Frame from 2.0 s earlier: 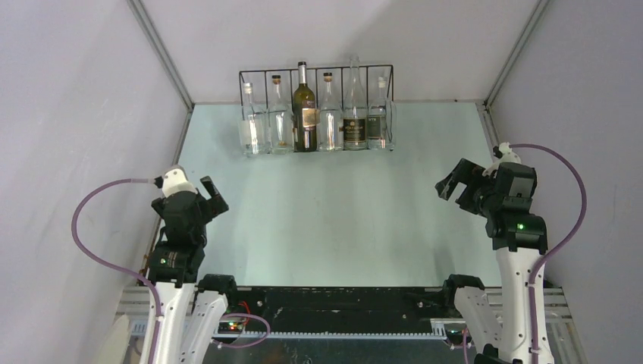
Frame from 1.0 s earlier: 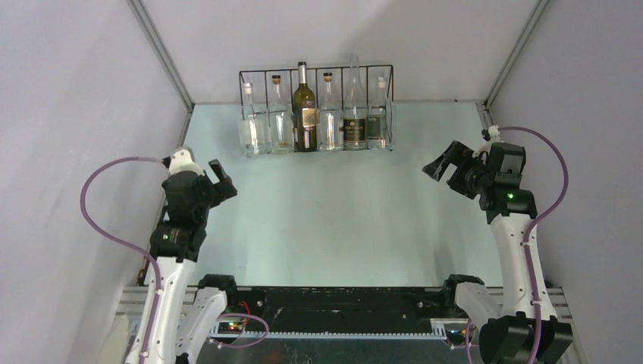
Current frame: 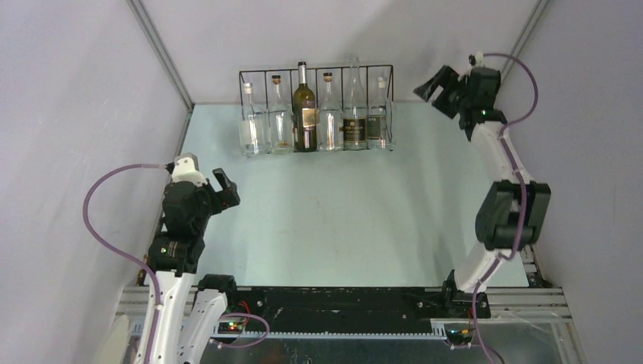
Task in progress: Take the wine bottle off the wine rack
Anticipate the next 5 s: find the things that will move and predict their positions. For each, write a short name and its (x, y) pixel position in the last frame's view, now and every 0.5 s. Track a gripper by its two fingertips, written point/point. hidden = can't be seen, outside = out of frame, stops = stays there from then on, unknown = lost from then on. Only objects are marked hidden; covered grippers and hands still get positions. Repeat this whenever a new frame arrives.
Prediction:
black wire wine rack: (316, 110) (316, 110) (316, 110) (316, 110) (316, 110) (316, 110) (319, 113) (324, 120) (331, 126) (341, 136) (351, 148)
clear bottle with white label: (253, 124) (253, 124) (253, 124) (253, 124) (253, 124) (253, 124) (253, 124) (256, 125) (260, 126) (267, 127) (276, 130)
clear bottle with cork stopper: (280, 120) (280, 120) (280, 120) (280, 120) (280, 120) (280, 120) (281, 121) (284, 125) (288, 129) (295, 134) (302, 140)
dark green wine bottle: (304, 115) (304, 115) (304, 115) (304, 115) (304, 115) (304, 115) (305, 117) (308, 122) (313, 128) (320, 136) (328, 145)
clear labelled bottle with cork stopper: (330, 118) (330, 118) (330, 118) (330, 118) (330, 118) (330, 118) (331, 122) (333, 130) (336, 139) (342, 149) (348, 162)
tall clear bottle with black-gold label: (355, 112) (355, 112) (355, 112) (355, 112) (355, 112) (355, 112) (357, 117) (360, 127) (364, 138) (370, 151) (376, 167)
short clear bottle with dark label: (380, 119) (380, 119) (380, 119) (380, 119) (380, 119) (380, 119) (382, 125) (385, 138) (388, 151) (394, 168) (399, 189)
robot's left gripper: (204, 193)/(234, 184) (205, 197)/(235, 188) (206, 197)/(236, 189) (207, 197)/(236, 188) (208, 196)/(237, 188) (208, 197)/(237, 188) (208, 196)/(237, 188) (210, 196)/(240, 188) (212, 196)/(242, 188) stops
robot's right gripper: (415, 91)/(432, 102) (400, 76)/(414, 80) (391, 73)/(401, 75) (391, 78)/(399, 79) (388, 82)/(393, 82) (389, 82)/(389, 82) (393, 89)/(394, 89) (400, 102)/(400, 102) (408, 115)/(408, 115) (419, 132)/(419, 132) (429, 155)/(429, 156)

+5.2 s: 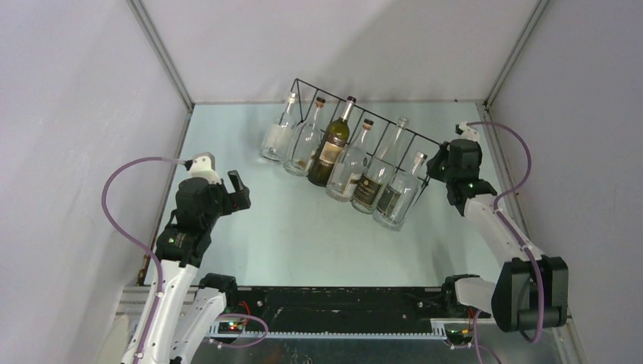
black wire wine rack: (354, 152) (356, 165) (358, 173) stops
clear bottle with white label: (279, 131) (284, 136) (289, 140) stops
clear bottle with cork stopper: (304, 142) (308, 149) (313, 154) stops
dark green wine bottle: (331, 148) (334, 158) (337, 164) stops
clear labelled bottle with cork stopper: (350, 166) (349, 179) (352, 187) stops
tall clear bottle with black-gold label: (378, 172) (378, 189) (380, 198) stops
short clear bottle with dark label: (400, 196) (395, 217) (396, 228) (396, 229) stops
robot's right gripper: (430, 163)/(431, 163) (430, 186)/(431, 186) (433, 199)/(434, 199) (431, 203)/(438, 207) (436, 200)/(450, 206) (433, 198)/(458, 207) (418, 197)/(438, 203) (417, 197)/(433, 204) (414, 193)/(427, 200) (411, 190)/(419, 195) (408, 196)/(416, 199)

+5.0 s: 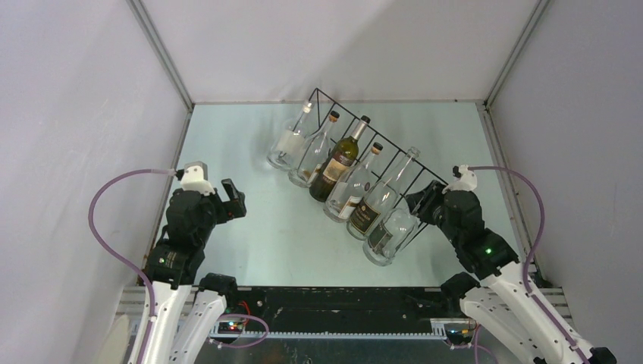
short clear bottle with dark label: (393, 232) (386, 238) (376, 245) (358, 250) (331, 245) (292, 227) stops
robot's left gripper: (212, 200)/(242, 194) (213, 200)/(243, 194) (213, 200)/(243, 194) (213, 200)/(243, 194) (209, 200)/(240, 194) (199, 202)/(231, 193) (199, 202)/(231, 193) (208, 197)/(238, 192) (258, 186)/(286, 192) (264, 192)/(291, 193) (271, 200)/(295, 203)
robot's right gripper: (408, 196)/(416, 199) (394, 206)/(404, 205) (370, 219)/(380, 213) (351, 234)/(360, 226) (318, 228)/(326, 220) (278, 209)/(286, 201) (260, 199)/(277, 185) (286, 189)/(308, 174) (370, 196)/(393, 189) (381, 202)/(404, 197) (380, 204)/(403, 199)

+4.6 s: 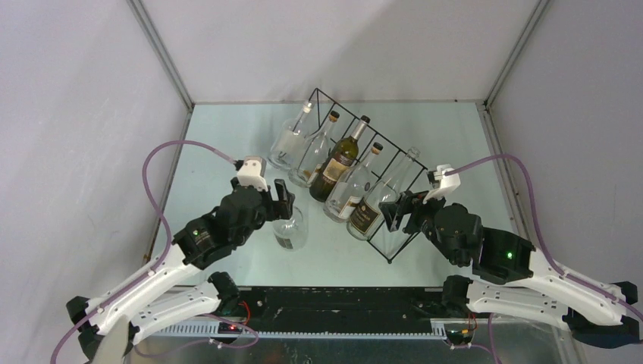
short clear bottle with dark label: (289, 225) (289, 225) (289, 225) (285, 223) (246, 212) (232, 188) (228, 157) (229, 151) stops
robot's left gripper: (266, 193)/(293, 195) (270, 200)/(293, 202) (275, 199)/(292, 201) (275, 196)/(286, 197) (233, 185)/(244, 184) (216, 163)/(227, 160) (211, 128)/(221, 126) (210, 124)/(226, 119) (203, 123)/(231, 113) (196, 144)/(225, 131) (200, 157)/(229, 145)
robot's right gripper: (380, 203)/(403, 198) (380, 205)/(403, 199) (378, 205)/(401, 200) (379, 207)/(402, 202) (382, 209)/(405, 204) (383, 212)/(406, 207) (389, 216)/(412, 211) (390, 218)/(413, 213) (393, 220)/(415, 214) (405, 225)/(426, 218) (408, 229)/(429, 222)

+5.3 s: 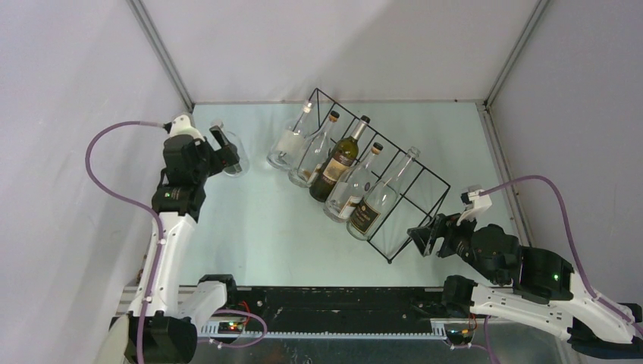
robot's left gripper: (206, 159)/(234, 147) (214, 160)/(240, 148) (217, 157)/(242, 145) (219, 169)/(244, 157) (215, 179)/(242, 169) (214, 194)/(242, 186) (219, 196)/(249, 190) stops
robot's right gripper: (408, 229)/(430, 223) (404, 228)/(427, 223) (408, 224)/(431, 220) (405, 216)/(429, 213) (387, 189)/(409, 192) (386, 167)/(404, 174) (395, 159)/(413, 167) (395, 158)/(409, 164) (399, 158)/(407, 162) (400, 161)/(409, 165) (384, 172)/(394, 172)

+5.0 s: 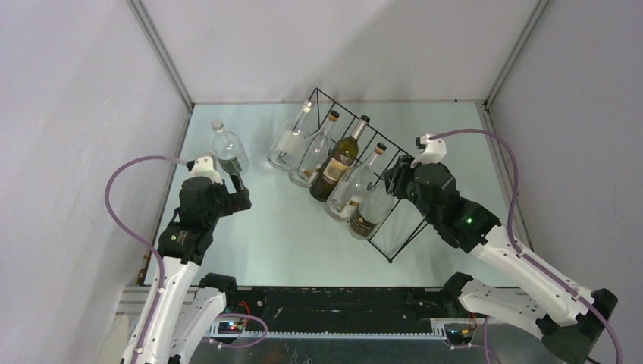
tall clear bottle with black-gold label: (376, 205) (361, 213) (334, 225) (308, 221) (300, 219) stops
robot's left gripper: (217, 197)/(246, 191) (217, 197)/(247, 191) (209, 198)/(240, 190) (202, 199)/(233, 190) (204, 199)/(235, 190) (214, 190)/(243, 187) (227, 176)/(255, 183) (272, 175)/(300, 186) (282, 181)/(311, 190) (288, 186)/(310, 193) (289, 186)/(300, 189)
robot's right gripper: (385, 171)/(396, 171) (359, 184)/(369, 179) (323, 201)/(332, 194) (291, 197)/(300, 190) (283, 193)/(297, 184) (296, 181)/(322, 168) (375, 188)/(400, 187) (389, 202)/(414, 204) (406, 205)/(430, 209) stops

